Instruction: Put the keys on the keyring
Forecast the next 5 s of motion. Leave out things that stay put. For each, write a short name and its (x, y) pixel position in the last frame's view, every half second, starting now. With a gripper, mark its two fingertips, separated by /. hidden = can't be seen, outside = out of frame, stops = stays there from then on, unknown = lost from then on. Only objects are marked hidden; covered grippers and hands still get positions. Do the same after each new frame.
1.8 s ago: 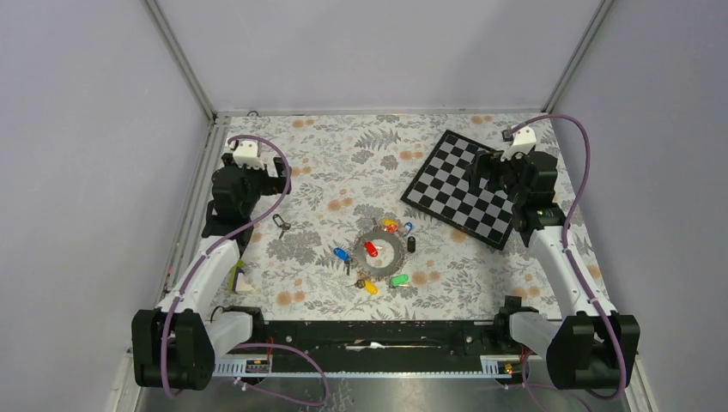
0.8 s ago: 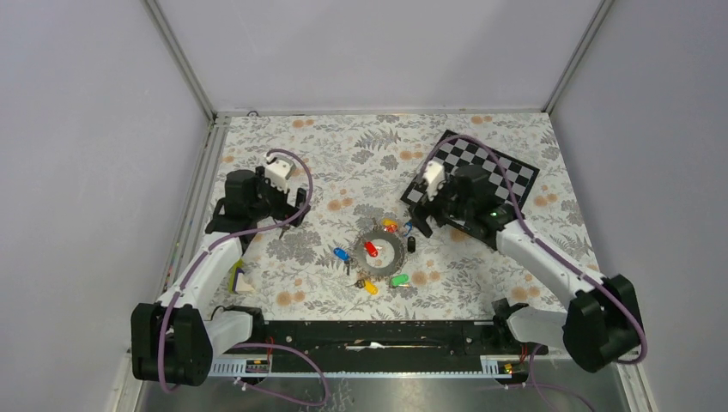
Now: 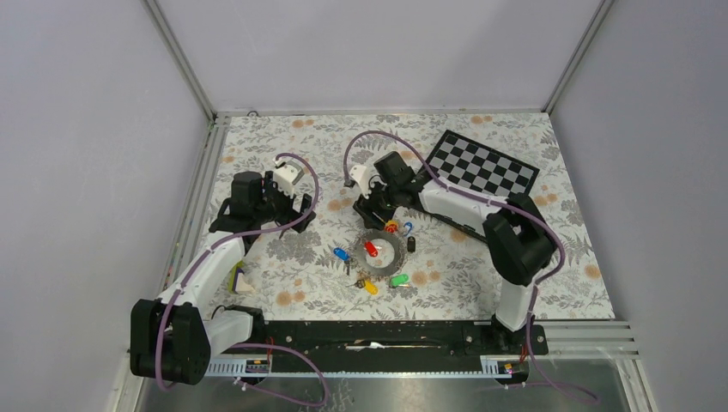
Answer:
robot's left gripper: (291, 199)/(315, 214) (283, 199)/(307, 212) (280, 199)/(305, 211) (289, 201)/(311, 214) (344, 211)/(348, 223) (361, 220)/(361, 234) (365, 230)/(365, 230) (363, 232)/(363, 232) (363, 228)/(361, 240) (364, 222)/(364, 233) (367, 227)/(367, 228)
robot's right gripper: (367, 226)/(374, 212) (365, 237)/(371, 227) (363, 232)/(364, 230) (364, 231)/(364, 231) (367, 226)/(367, 226) (370, 227)/(370, 227) (371, 226)/(371, 226) (371, 225)/(371, 225) (376, 220)/(376, 220) stops

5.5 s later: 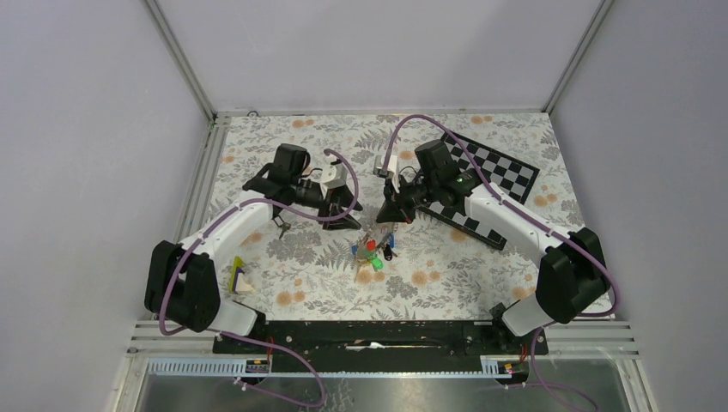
large metal keyring with colored tagged keys: (374, 240) (374, 240) (374, 240) (375, 242) (371, 238) (368, 230) (375, 225) stops
robot's left gripper: (363, 210)/(362, 226) (376, 207)/(375, 221) (379, 218)/(378, 223) (378, 223)/(377, 224) (370, 218)/(370, 218) (369, 209)/(369, 209) (377, 200)/(377, 200) (374, 196)/(375, 196) stops
robot's right gripper: (377, 219)/(377, 219) (377, 220)/(377, 220) (378, 219)/(378, 219) (378, 222)/(378, 222) (389, 219)/(394, 201) (396, 232)/(401, 214) (386, 231)/(390, 214) (385, 227)/(389, 212) (391, 227)/(396, 213) (389, 236)/(396, 220) (391, 229)/(391, 229)

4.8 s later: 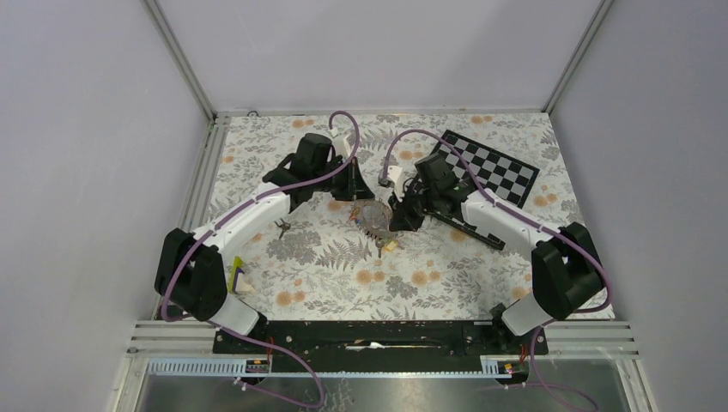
large metal keyring with colored tagged keys: (375, 220) (381, 234) stops
robot's left gripper: (374, 197)/(374, 197) (359, 195)/(373, 205) (362, 214)/(368, 219) (363, 211)/(367, 215) (364, 210)/(368, 213) (367, 211)/(368, 212) (367, 211)/(367, 211) (364, 210)/(367, 211) (356, 205)/(363, 208) (359, 215)/(365, 214) (362, 215)/(364, 215)
robot's right gripper: (391, 227)/(391, 227) (397, 245)/(397, 245) stops

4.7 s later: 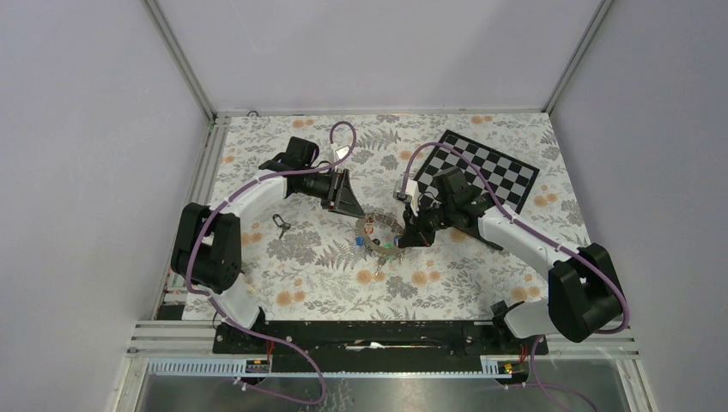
large metal keyring with colored tagged keys: (381, 233) (381, 233) (381, 233) (377, 232) (372, 232) (367, 232) (372, 240) (376, 249) (373, 248) stops
robot's left gripper: (361, 215)/(364, 214) (362, 215)/(363, 214) (363, 213)/(363, 213) (361, 210)/(361, 210) (369, 205)/(369, 205) (370, 212)/(370, 213) (372, 221)/(372, 221) (375, 224)/(375, 224) (376, 222)/(376, 222) (376, 221)/(376, 221) (367, 206)/(368, 232)
robot's right gripper: (399, 243)/(399, 243) (399, 244)/(399, 244) (399, 244)/(399, 244) (397, 241)/(397, 241) (397, 243)/(400, 231) (394, 219)/(397, 203) (382, 220)/(382, 212) (376, 227)/(376, 221) (375, 227)/(375, 225) (374, 226)/(374, 226) (375, 221)/(375, 221)

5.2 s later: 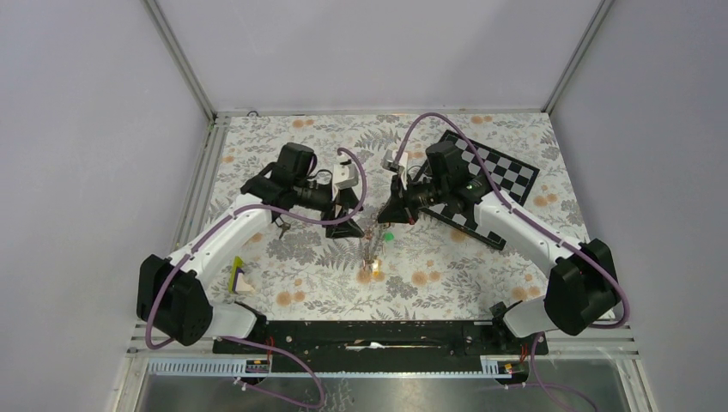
large metal keyring with colored tagged keys: (375, 241) (376, 241) (377, 241) (381, 237) (385, 232) (387, 228) stops
robot's left gripper: (364, 210)/(364, 234) (372, 227)/(370, 239) (374, 232)/(374, 232) (370, 225)/(370, 226) (370, 211)/(370, 234) (380, 197)/(390, 211) (381, 194)/(389, 202) (385, 199)/(386, 200) (389, 207)/(389, 207) (388, 211)/(388, 212) (382, 203)/(382, 203)
robot's right gripper: (377, 219)/(377, 219) (378, 219)/(378, 219) (379, 219)/(379, 219) (380, 214)/(380, 214) (389, 209)/(389, 209) stops

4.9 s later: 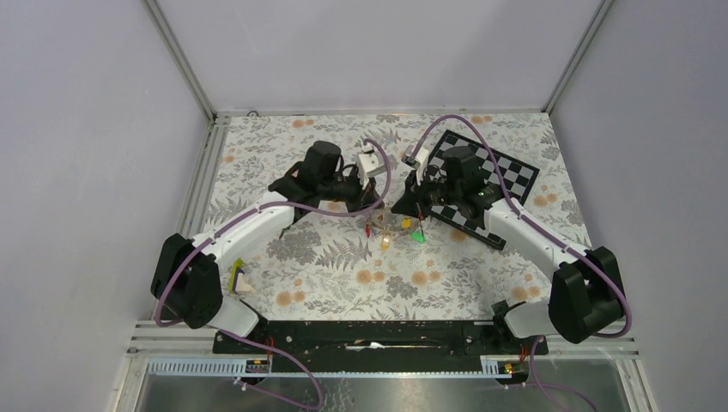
large metal keyring with colored tagged keys: (390, 221) (381, 232) (384, 231) (387, 230) (390, 220) stops
robot's left gripper: (383, 205)/(383, 205) (377, 198)/(379, 201) (383, 200)/(385, 208) (379, 208)/(381, 227) (373, 211)/(373, 235) (374, 224)/(374, 230) (373, 217)/(372, 236) (377, 208)/(377, 222) (379, 216)/(378, 221) stops

